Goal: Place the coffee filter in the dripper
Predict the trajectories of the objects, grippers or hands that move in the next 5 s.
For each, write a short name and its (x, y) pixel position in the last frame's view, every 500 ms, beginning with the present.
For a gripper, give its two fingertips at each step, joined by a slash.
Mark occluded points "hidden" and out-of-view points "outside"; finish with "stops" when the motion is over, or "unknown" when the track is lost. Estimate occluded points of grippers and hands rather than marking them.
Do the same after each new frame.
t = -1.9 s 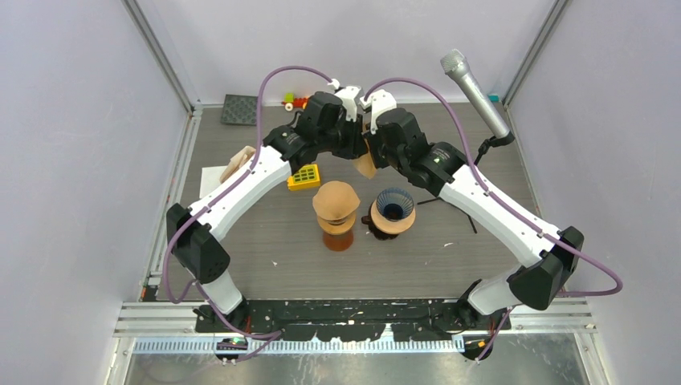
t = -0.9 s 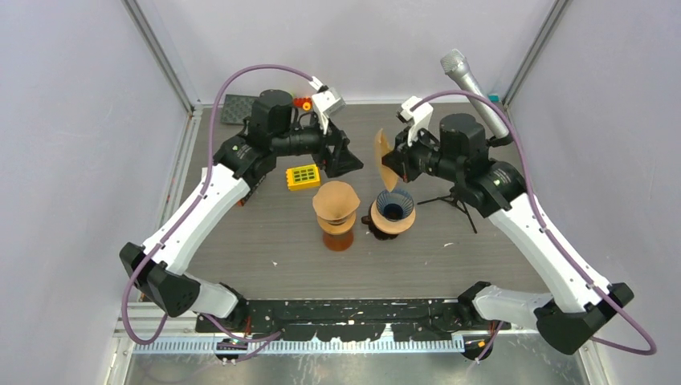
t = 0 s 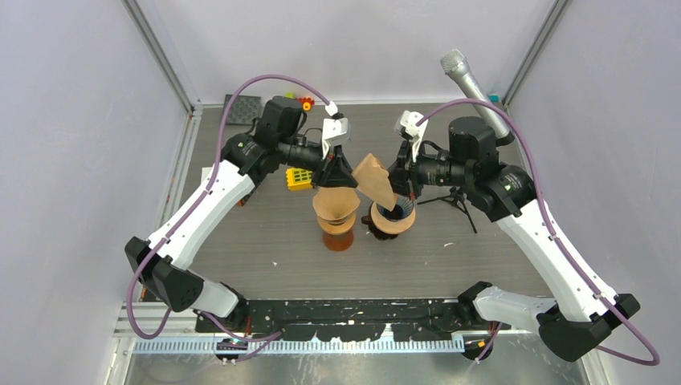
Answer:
brown paper coffee filter: (375, 181) (376, 179) (378, 177) (382, 163) (389, 143) (392, 140) (391, 146) (390, 153) (387, 164) (384, 174) (382, 175)
robot's left gripper: (358, 181)/(358, 184) (359, 184)/(359, 185) (363, 183)/(363, 185) (361, 167)/(364, 184) (362, 135)/(382, 149) (371, 134)/(394, 141) (372, 135)/(393, 141) (365, 138)/(381, 162) (369, 164)/(371, 179) (368, 181)/(368, 182) (365, 182)/(365, 183)
robot's right gripper: (375, 182)/(375, 182) (372, 188)/(373, 185) (371, 188)/(371, 187) (376, 175)/(376, 175) (388, 144)/(388, 144) (388, 145)/(388, 145) (388, 145)/(388, 145) (385, 162)/(385, 162) (378, 178)/(378, 178) stops

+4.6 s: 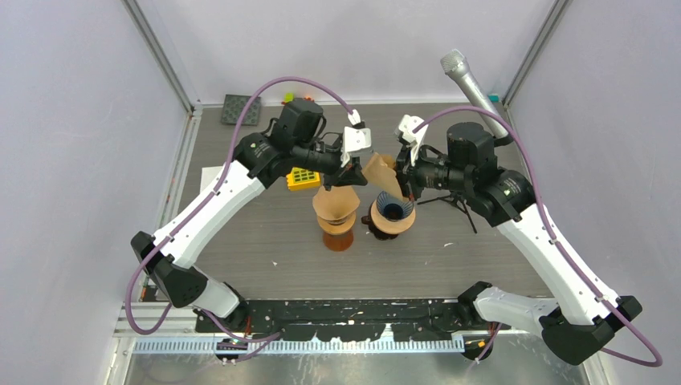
brown paper coffee filter: (384, 174) (382, 176) (383, 171) (399, 139) (402, 136) (401, 137) (399, 137) (396, 137) stops
robot's left gripper: (368, 181)/(368, 182) (363, 182)/(363, 183) (363, 182)/(363, 182) (354, 140)/(372, 160) (369, 125)/(393, 132) (375, 130)/(400, 134) (373, 130)/(399, 135) (374, 130)/(392, 134) (384, 135)/(394, 138) (390, 138)/(391, 139) (386, 141)/(387, 141)
robot's right gripper: (378, 181)/(378, 181) (383, 182)/(385, 178) (388, 183)/(388, 183) (402, 148)/(402, 148) (403, 143)/(403, 143) (399, 145)/(399, 145) (399, 144)/(399, 144) (399, 144)/(399, 144) (400, 144)/(400, 144) (403, 142)/(403, 142) (410, 142)/(411, 142)

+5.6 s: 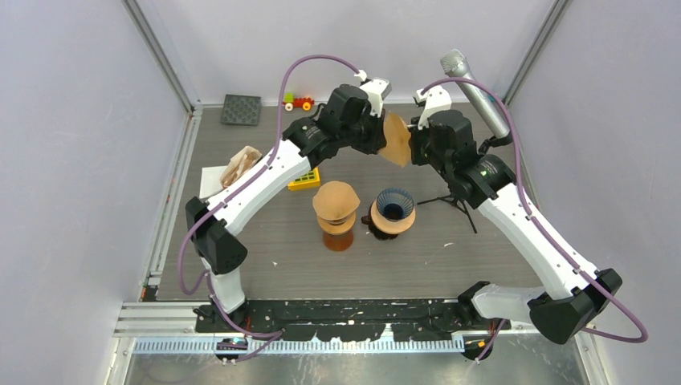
brown paper coffee filter: (395, 139) (395, 139) (405, 155) (401, 174) (396, 192) (395, 202) stops
robot's left gripper: (385, 142)/(386, 143) (380, 140)/(386, 143) (351, 145)/(372, 158) (335, 140)/(352, 161) (338, 154)/(356, 169) (335, 155)/(357, 166) (338, 158)/(359, 167) (348, 160)/(369, 172) (354, 165)/(374, 179) (364, 167)/(383, 182) (365, 177)/(383, 192)
robot's right gripper: (410, 142)/(412, 141) (412, 141)/(412, 141) (413, 157)/(413, 157) (408, 184)/(408, 184) (402, 192)/(402, 192) (402, 201)/(402, 201) (398, 202)/(404, 193) (401, 202)/(414, 190) (409, 208)/(425, 199) (406, 208)/(421, 202) (406, 208)/(421, 203)

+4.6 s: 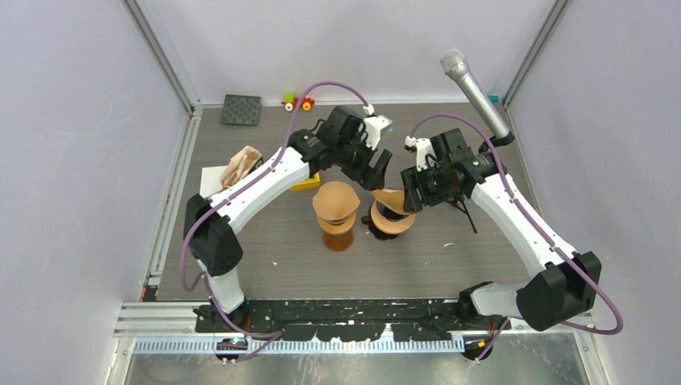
robot's left gripper: (365, 171)/(384, 186) (364, 176)/(383, 191) (367, 168)/(386, 184) (369, 176)/(387, 191) (372, 185)/(389, 199) (371, 191)/(389, 206) (369, 193)/(388, 206) (367, 193)/(386, 206) (367, 192)/(386, 206) (369, 188)/(389, 202) (372, 181)/(391, 195)

